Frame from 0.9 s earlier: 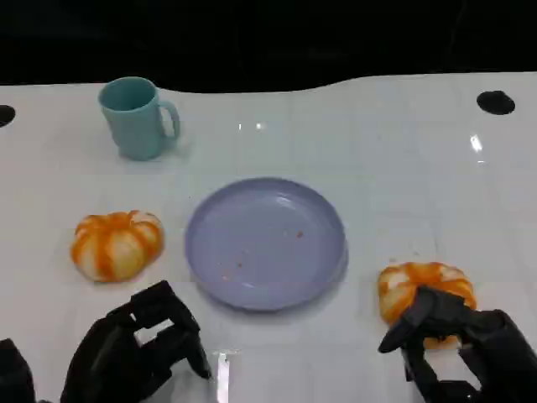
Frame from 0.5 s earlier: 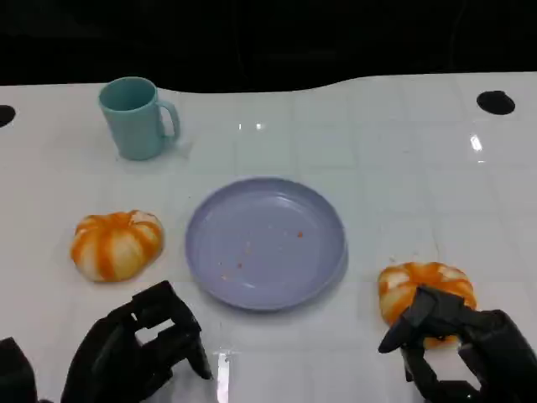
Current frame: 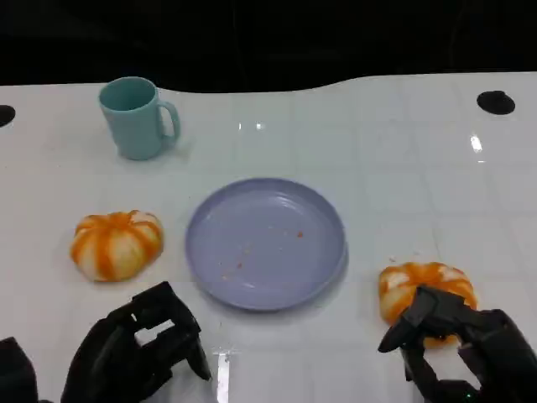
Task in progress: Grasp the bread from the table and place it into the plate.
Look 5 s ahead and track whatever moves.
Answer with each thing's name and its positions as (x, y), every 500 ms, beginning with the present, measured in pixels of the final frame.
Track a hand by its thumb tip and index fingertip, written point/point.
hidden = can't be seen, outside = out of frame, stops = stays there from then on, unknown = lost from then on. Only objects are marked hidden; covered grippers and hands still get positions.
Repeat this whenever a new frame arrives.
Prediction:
orange striped bread: (427, 305) (427, 305) (427, 305) (427, 305) (427, 305) (424, 303) (413, 300) (420, 271) (409, 243) (358, 202) (303, 217)
left robot hand: (191, 343)/(210, 379) (192, 343)/(210, 379) (194, 344)/(212, 379) (197, 344)/(215, 380) (200, 344)/(218, 380) (201, 346)/(220, 382) stops
right robot hand: (405, 343)/(379, 351) (402, 343)/(374, 308) (408, 344)/(377, 286) (420, 347)/(386, 277) (432, 350)/(394, 268) (425, 345)/(391, 266) (407, 331)/(379, 281) (411, 310)/(394, 272) (399, 282)/(385, 246) (348, 244)/(334, 206) (295, 253)/(279, 219)

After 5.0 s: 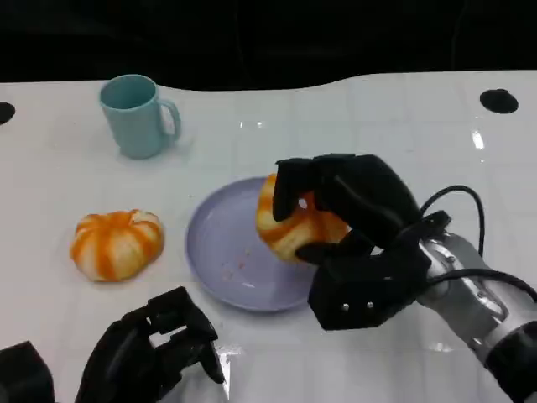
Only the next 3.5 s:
orange striped bread: (303, 217) (277, 254) (275, 257) (272, 261) stops
left robot hand: (205, 348)/(222, 383) (206, 348)/(224, 384) (208, 348)/(225, 383) (209, 348)/(226, 383) (210, 348)/(227, 383) (202, 347)/(220, 381) (193, 345)/(211, 378) (188, 344)/(206, 377)
right robot hand: (295, 253)/(279, 219) (283, 270)/(248, 222) (314, 286)/(281, 244) (345, 302)/(313, 266) (376, 317)/(345, 287) (392, 326)/(367, 315) (398, 332)/(377, 333) (393, 333)/(372, 336)

